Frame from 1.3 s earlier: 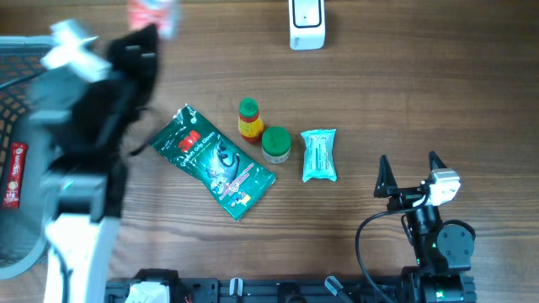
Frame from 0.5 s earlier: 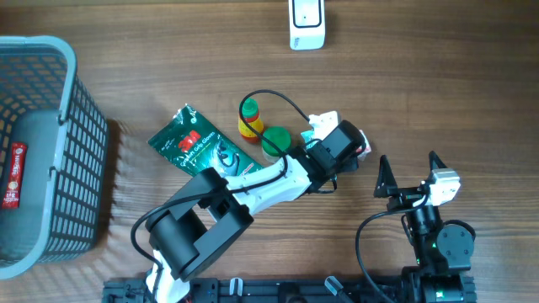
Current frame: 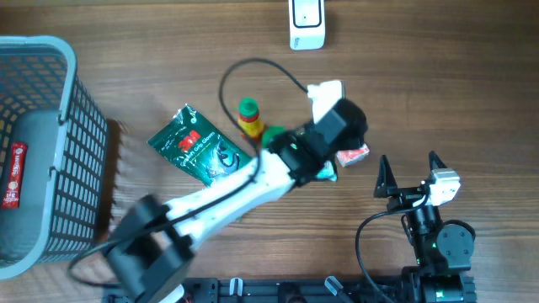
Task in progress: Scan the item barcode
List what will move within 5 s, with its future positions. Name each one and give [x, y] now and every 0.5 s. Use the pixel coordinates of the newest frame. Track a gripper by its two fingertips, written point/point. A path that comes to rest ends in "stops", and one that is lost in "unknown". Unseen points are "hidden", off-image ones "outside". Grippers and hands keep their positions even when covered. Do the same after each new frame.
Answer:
red Nescafe stick sachet: [14, 175] [14, 175] [14, 175] [14, 175] hidden hidden [16, 178] [16, 178] [33, 167] [56, 155] [70, 148]
robot's left gripper: [337, 123]/[360, 122] [137, 35]/[170, 13] outside [2, 170]/[32, 144] [15, 168]/[15, 168] [0, 169]/[1, 169] [14, 170]/[14, 170] [13, 172]/[13, 172] [45, 160]/[45, 160] [59, 130]/[78, 131] [44, 136]/[87, 134]

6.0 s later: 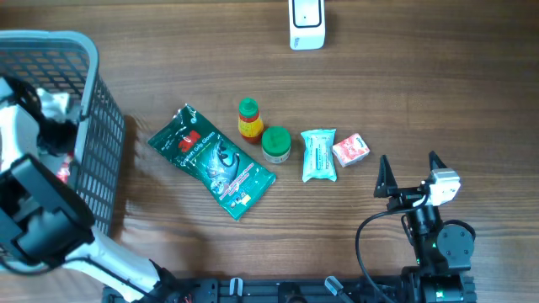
red Nescafe stick sachet: [69, 154] [12, 122] [213, 91] [334, 126] [343, 154] [328, 158] [338, 164] stops
robot's left gripper: [77, 145]/[77, 145] [4, 62]/[5, 62] [225, 81]/[225, 81] [346, 121]/[346, 121] [352, 147]/[352, 147] [327, 150]/[330, 150] [314, 150]/[351, 147] outside outside [87, 30]/[177, 58] [30, 150]/[99, 139]
robot's right gripper: [383, 157]/[427, 153] [383, 157]/[427, 153] [383, 157]/[427, 153] [383, 157]/[428, 153] [383, 157]/[427, 153] [383, 157]/[428, 153] [383, 157]/[427, 153] [383, 157]/[428, 153] [382, 156]/[425, 153] [379, 156]/[394, 159] [349, 180]/[362, 177]

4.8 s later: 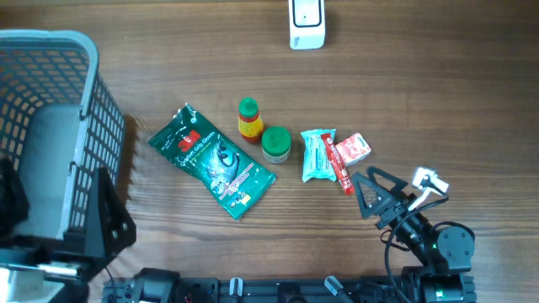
red sauce bottle with yellow label and green cap: [250, 121] [250, 121] [250, 121] [250, 121] [250, 121] [250, 121] [250, 121] [255, 118] [264, 113] [296, 110] [325, 109]
robot's left gripper: [9, 151]/[103, 158] [14, 124]/[75, 106] [129, 146]/[173, 140] [148, 161]/[193, 166] [156, 169]/[196, 169] [157, 176]/[196, 174] [159, 182]/[197, 179] stops
robot's right gripper: [354, 176]/[367, 169] [352, 184]/[371, 188] [359, 177]/[382, 185] [366, 162]/[399, 174] [317, 150]/[358, 156] [268, 120]/[306, 125] [233, 89]/[274, 81] [236, 108]/[260, 95] [248, 102]/[265, 98] [290, 91]/[305, 101] [330, 88]/[343, 101]

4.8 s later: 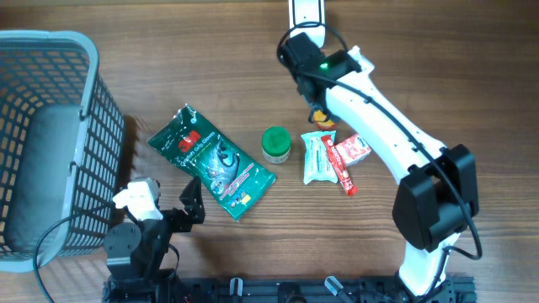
robot's right gripper: [328, 92]/[341, 104] [329, 91]/[345, 107] [315, 77]/[352, 99] [348, 70]/[388, 96] [331, 53]/[373, 71] [319, 35]/[366, 38] [315, 81]/[357, 78] [315, 102]/[348, 98] [316, 100]/[350, 97] [307, 103]/[341, 97] [316, 104]/[333, 102]

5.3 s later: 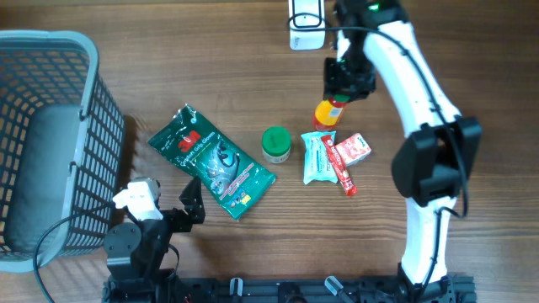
red sauce bottle with yellow label and green cap: [332, 109] [329, 106] [333, 107] [352, 85] [371, 32] [334, 15] [380, 37] [353, 68] stops
robot's right gripper: [327, 97]/[345, 100] [332, 100]/[348, 105] [340, 161]/[356, 165] [355, 69]/[374, 72] [374, 23]/[390, 31] outside [371, 22]/[387, 29] [342, 60]/[369, 72] [381, 41]/[414, 75] [391, 39]/[393, 82] [358, 48]/[354, 87]

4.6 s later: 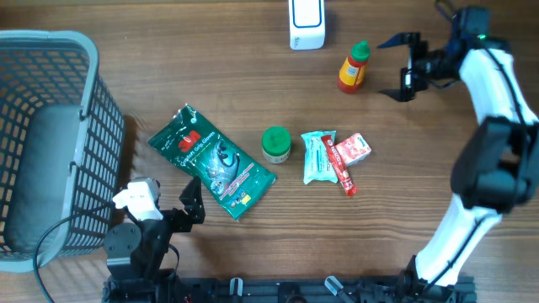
red sauce bottle with yellow label and green cap: [354, 68] [349, 66] [345, 66] [346, 85] [344, 93] [339, 88] [339, 88] [339, 88] [344, 92] [350, 97] [353, 100]
robot's right gripper: [375, 50]/[376, 90] [355, 43]/[350, 82] [334, 58]/[334, 81] [337, 76]/[339, 97] [338, 88]/[339, 113] [333, 65]/[332, 95] [365, 39]/[391, 65] [328, 61]/[368, 62] [337, 71]/[359, 72] [350, 82]/[364, 91] [347, 75]/[370, 109]

